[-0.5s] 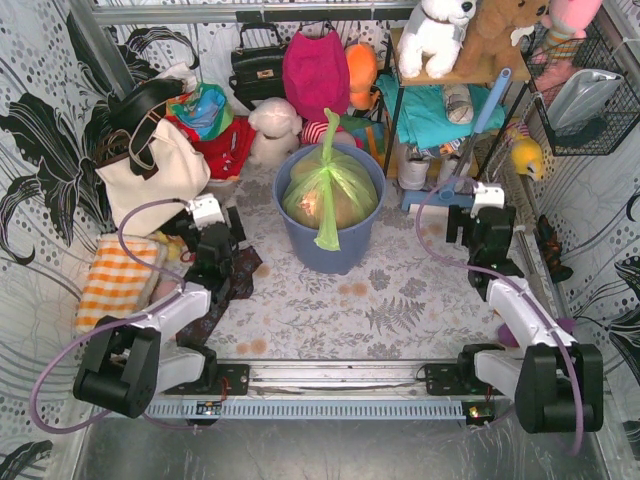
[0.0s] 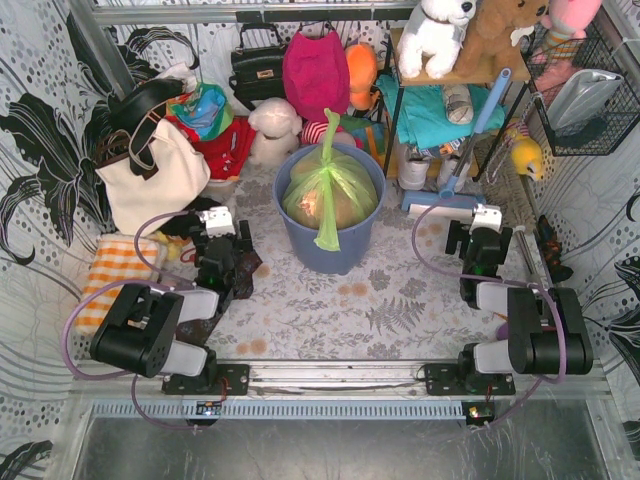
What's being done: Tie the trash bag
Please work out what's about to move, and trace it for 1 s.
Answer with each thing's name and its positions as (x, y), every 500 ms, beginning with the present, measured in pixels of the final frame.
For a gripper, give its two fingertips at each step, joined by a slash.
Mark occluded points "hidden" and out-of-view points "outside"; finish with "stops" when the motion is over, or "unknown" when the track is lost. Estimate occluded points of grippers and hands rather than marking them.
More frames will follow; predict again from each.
robot's right gripper: (461, 231)/(495, 236) (446, 236)/(479, 237) (446, 230)/(480, 232)

